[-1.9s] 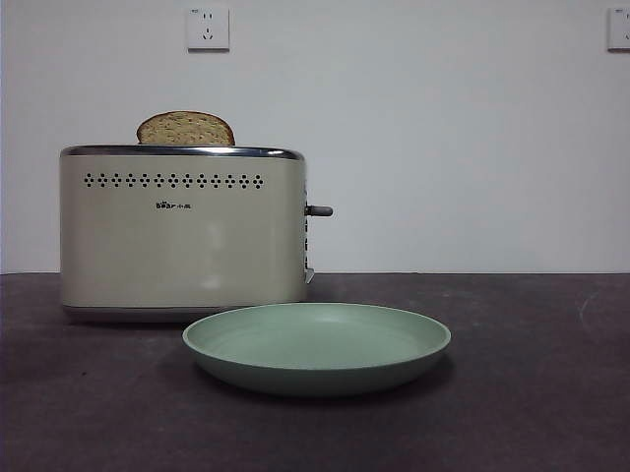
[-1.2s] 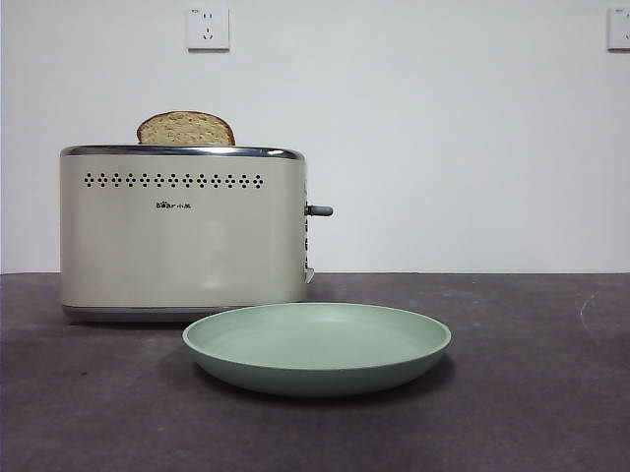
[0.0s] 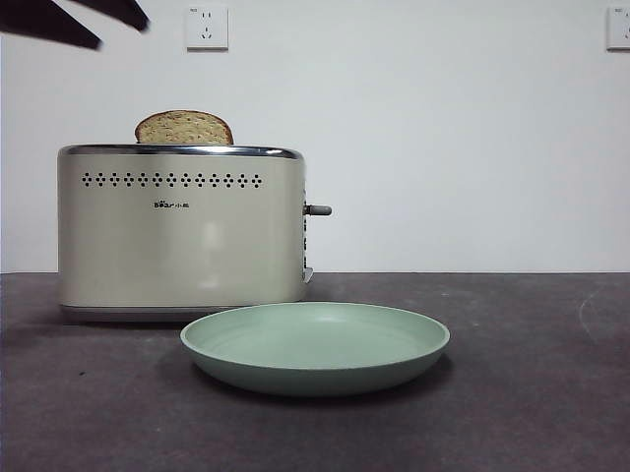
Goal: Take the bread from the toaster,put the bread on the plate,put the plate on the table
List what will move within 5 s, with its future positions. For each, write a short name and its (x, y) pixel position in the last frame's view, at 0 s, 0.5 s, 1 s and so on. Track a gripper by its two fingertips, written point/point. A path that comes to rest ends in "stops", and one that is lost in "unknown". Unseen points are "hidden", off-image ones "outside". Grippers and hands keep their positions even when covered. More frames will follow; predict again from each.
slice of bread: (186, 164) (186, 164) (186, 162) (188, 153) (185, 94) (179, 29) hidden hidden hidden hidden hidden
left gripper: (146, 27)/(99, 45) (192, 115)/(152, 112) (190, 131)/(168, 129) (187, 130)/(177, 128) (184, 113)/(175, 111) outside outside outside outside outside outside
right gripper: outside outside outside outside outside outside (508, 82)/(583, 162) (420, 210)/(503, 271) (402, 299)/(472, 337) (418, 333)/(442, 348) (421, 324)/(434, 332)

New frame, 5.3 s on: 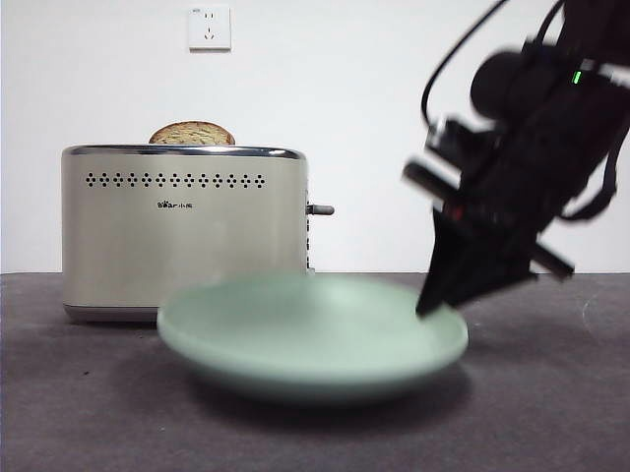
slice of bread: hidden hidden (341, 119) (348, 148) (365, 151) (423, 213) (429, 309) stops
green plate: (312, 337) (326, 187) (349, 141) (370, 165) (396, 167) (439, 223) (443, 317) (443, 324) stops
left gripper: outside outside (324, 75)/(298, 104) (356, 44)/(289, 134) outside outside outside outside outside outside outside
right gripper: (420, 313)/(433, 319) (441, 179)/(452, 185) (467, 125)/(478, 132) (485, 137)/(496, 143) (506, 150)/(517, 156) (535, 211)/(545, 216) (532, 304)/(545, 311) (523, 277)/(562, 294) (518, 186)/(584, 218) outside outside

